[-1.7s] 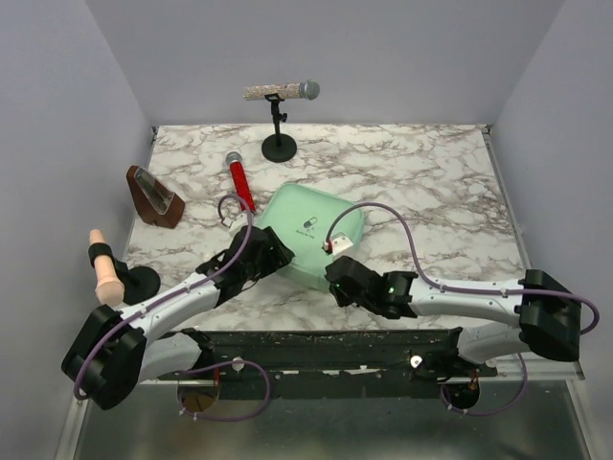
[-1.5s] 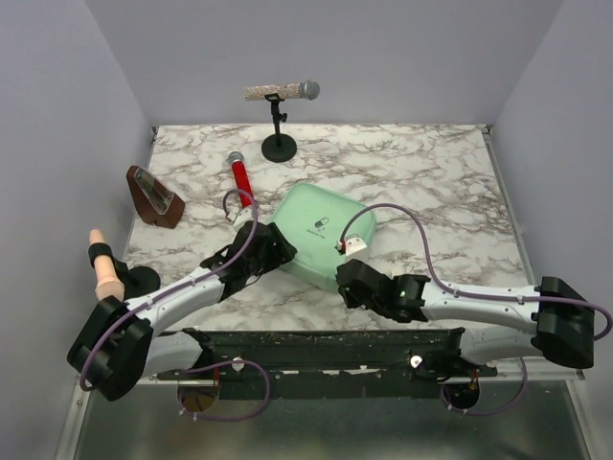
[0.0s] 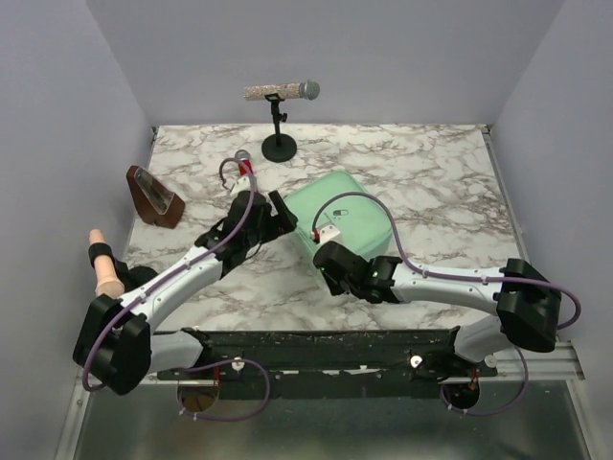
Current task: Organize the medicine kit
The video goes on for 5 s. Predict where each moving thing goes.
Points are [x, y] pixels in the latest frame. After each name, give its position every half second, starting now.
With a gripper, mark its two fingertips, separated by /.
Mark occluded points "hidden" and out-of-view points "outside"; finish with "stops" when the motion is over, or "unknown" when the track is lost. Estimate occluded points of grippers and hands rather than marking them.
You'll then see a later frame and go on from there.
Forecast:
mint green medicine case: [339, 222] [348, 222] [354, 224] [356, 229] [336, 230] [324, 227] [310, 220] stops
robot's left gripper: [270, 228]/[296, 218] [301, 247]/[322, 241] [322, 239]/[322, 239] [319, 239]/[319, 239] [294, 227]/[294, 227] [285, 240]/[285, 240] [283, 252]/[294, 246] [278, 252]/[297, 244] [277, 252]/[297, 244] [284, 248]/[297, 241] [290, 246]/[299, 241]
robot's right gripper: [329, 277]/[330, 277] [328, 278]/[329, 277] [338, 280]/[339, 279] [344, 281]/[344, 281] [358, 291]/[358, 291] [352, 268]/[357, 267] [345, 233]/[361, 231] [314, 264]/[335, 256] [313, 264]/[328, 260] [312, 275]/[330, 271] [311, 271]/[330, 268]

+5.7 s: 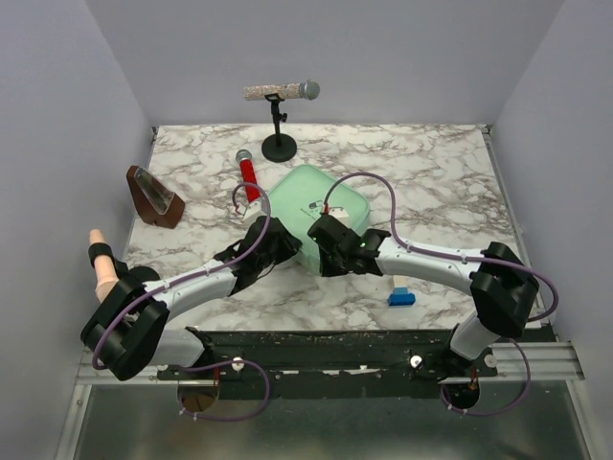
mint green medicine case: [315, 218] [317, 221] [340, 219] [350, 218] [349, 220] [348, 220] [348, 220] [341, 216] [333, 212] stops
robot's left gripper: [293, 246]/[301, 242] [293, 248]/[303, 243] [295, 238]/[315, 232] [313, 219]/[313, 219] [310, 214]/[310, 214] [283, 221]/[306, 215] [316, 245]/[345, 242] [300, 230]/[327, 224] [280, 216]/[305, 207] [279, 220]/[305, 210] [291, 257]/[317, 245]
robot's right gripper: [323, 269]/[326, 268] [330, 270]/[331, 270] [337, 276]/[337, 275] [345, 275]/[345, 275] [375, 265]/[375, 265] [376, 265]/[376, 265] [367, 267]/[367, 267] [352, 264]/[352, 264] [351, 262]/[351, 262] [362, 259]/[362, 259] [367, 261]/[367, 261]

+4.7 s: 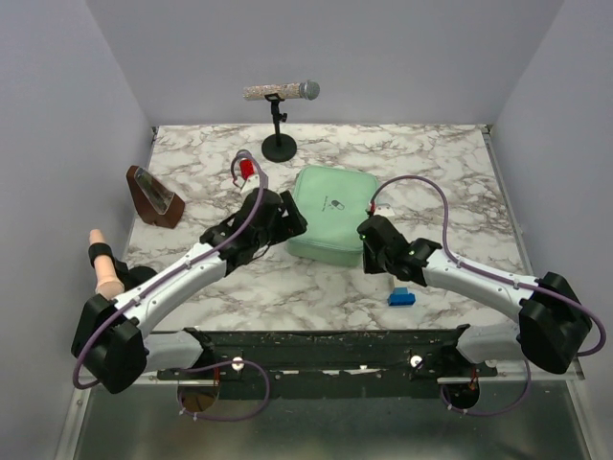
mint green medicine case: [332, 215] [332, 215] [332, 215] [334, 212] [343, 215] [345, 217] [345, 220] [346, 222] [351, 219] stops
robot's left gripper: [276, 231]/[303, 221] [298, 260]/[325, 248] [303, 254]/[328, 242] [291, 238]/[306, 230] [300, 223]/[300, 223] [293, 218]/[293, 218] [288, 204]/[296, 201] [290, 236]/[318, 226] [310, 239]/[339, 229] [297, 260]/[324, 248] [317, 248]/[343, 237]
robot's right gripper: [367, 261]/[367, 261] [367, 261]/[367, 261] [367, 262]/[367, 262] [343, 264]/[343, 264] [356, 263]/[356, 263] [391, 246]/[391, 246] [386, 258]/[386, 258] [385, 263]/[385, 263] [382, 265]/[382, 265] [377, 266]/[377, 266] [376, 267]/[376, 267]

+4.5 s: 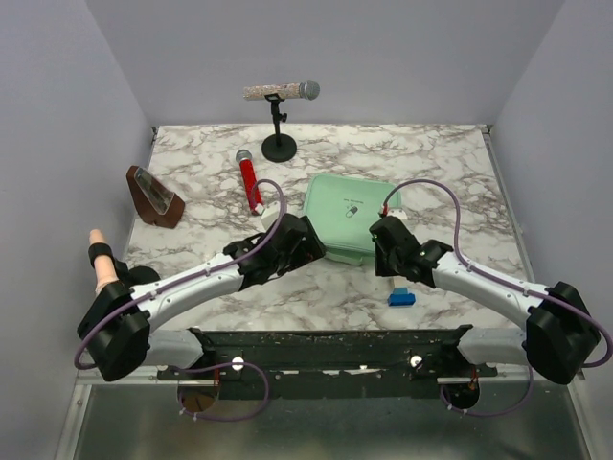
mint green medicine case: [350, 218] [347, 218] [345, 217] [347, 217] [351, 216] [354, 216] [354, 216] [349, 217] [340, 215] [338, 209] [335, 206]
robot's left gripper: [297, 260]/[325, 248] [317, 248]/[343, 237] [295, 228]/[302, 224] [299, 217]/[299, 217] [302, 214]/[302, 214] [283, 221]/[310, 212] [323, 244]/[351, 234] [309, 227]/[309, 227] [293, 218]/[293, 218] [296, 214]/[296, 214] [291, 209]/[291, 209]
robot's right gripper: [377, 266]/[377, 266] [376, 267]/[376, 267] [353, 271]/[353, 271] [366, 271]/[366, 271] [383, 257]/[383, 257] [386, 257]/[386, 257] [383, 259]/[383, 259] [359, 265]/[359, 265] [382, 254]/[382, 254] [386, 240]/[386, 240] [392, 229]/[404, 231]

